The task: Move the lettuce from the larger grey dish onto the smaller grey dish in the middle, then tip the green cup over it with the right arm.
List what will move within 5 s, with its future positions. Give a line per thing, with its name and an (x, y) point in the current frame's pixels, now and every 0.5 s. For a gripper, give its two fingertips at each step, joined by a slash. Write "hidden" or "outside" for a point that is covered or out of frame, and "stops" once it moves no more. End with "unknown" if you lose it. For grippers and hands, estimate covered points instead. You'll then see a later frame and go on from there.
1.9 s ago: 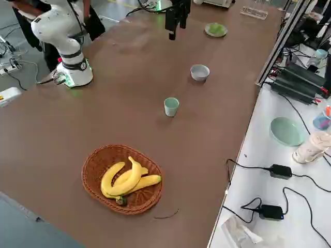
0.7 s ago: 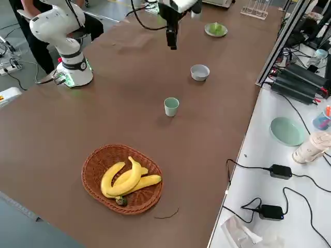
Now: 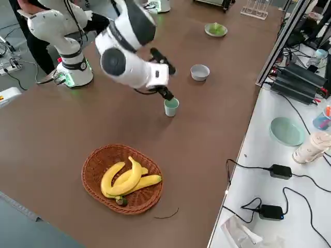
green lettuce leaf: (217, 29) (217, 29) (217, 28) (217, 27) (219, 21) (219, 17) (208, 36) (200, 54) (201, 61) (201, 66) (201, 68)
green cup: (171, 107) (171, 107) (171, 107) (171, 107) (171, 107) (172, 107) (172, 107) (172, 106) (173, 105) (177, 102) (183, 98)
robot's left gripper: (224, 11)/(223, 6) (219, 25)/(216, 19) (219, 30)/(216, 26) (218, 28)/(217, 27) (221, 13)/(220, 12) (221, 13)/(221, 13) (215, 33)/(214, 33) (199, 51)/(199, 50) (202, 59)/(201, 59) (202, 60)/(202, 60) (204, 60)/(202, 59)
robot's right gripper: (171, 95)/(158, 81) (164, 115)/(151, 104) (170, 120)/(157, 110) (172, 121)/(160, 112) (175, 118)/(162, 110) (177, 115)/(164, 106) (178, 113)/(165, 105) (177, 112)/(166, 106) (177, 111)/(168, 105) (184, 107)/(175, 101) (187, 105)/(177, 99)

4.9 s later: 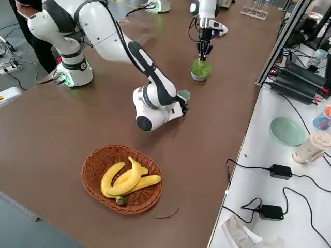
green cup: (182, 99) (188, 91) (194, 83) (198, 77) (198, 74) (199, 72) (197, 72) (196, 71) (195, 69) (194, 67) (193, 65)
robot's left gripper: (204, 60)/(202, 59) (207, 59)/(201, 58) (214, 41)/(205, 37) (233, 13)/(224, 9) outside outside outside outside outside outside outside
robot's right gripper: (186, 105)/(177, 99) (193, 99)/(183, 93) (198, 94)/(190, 87) (201, 85)/(193, 78) (203, 78)/(196, 71) (203, 74)/(195, 67) (201, 74)/(194, 67) (199, 72)/(194, 64) (197, 71)/(193, 62) (195, 70)/(193, 61) (192, 70)/(192, 60)

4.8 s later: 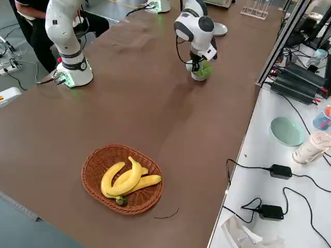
green cup: (193, 66) (193, 64) (192, 61) (194, 61) (195, 61) (195, 59) (194, 59) (194, 58) (193, 58) (193, 57) (195, 60)
robot's right gripper: (194, 70)/(193, 60) (191, 70)/(191, 60) (190, 66)/(191, 56) (193, 65)/(194, 55) (192, 64)/(195, 55) (192, 64)/(195, 55) (191, 63)/(195, 54) (191, 63)/(195, 54) (189, 61)/(194, 53) stops

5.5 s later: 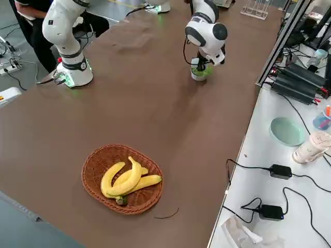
green cup: (199, 65) (188, 74) (178, 83) (168, 92) (167, 98) (166, 104) (165, 107) stops
robot's right gripper: (199, 69)/(199, 59) (198, 84)/(192, 74) (184, 95)/(175, 88) (175, 97)/(163, 93) (170, 105)/(159, 102) (170, 110)/(159, 107) (171, 113)/(156, 109) (172, 116)/(157, 111) (175, 119)/(160, 113) (190, 120)/(177, 108) (201, 113)/(197, 96)

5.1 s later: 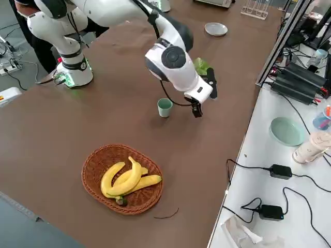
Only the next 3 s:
robot's right gripper: (200, 114)/(198, 96) (191, 101)/(197, 85) (179, 79)/(188, 65) (174, 59)/(184, 45) (171, 47)/(182, 37) (170, 48)/(182, 38) (173, 54)/(184, 42)

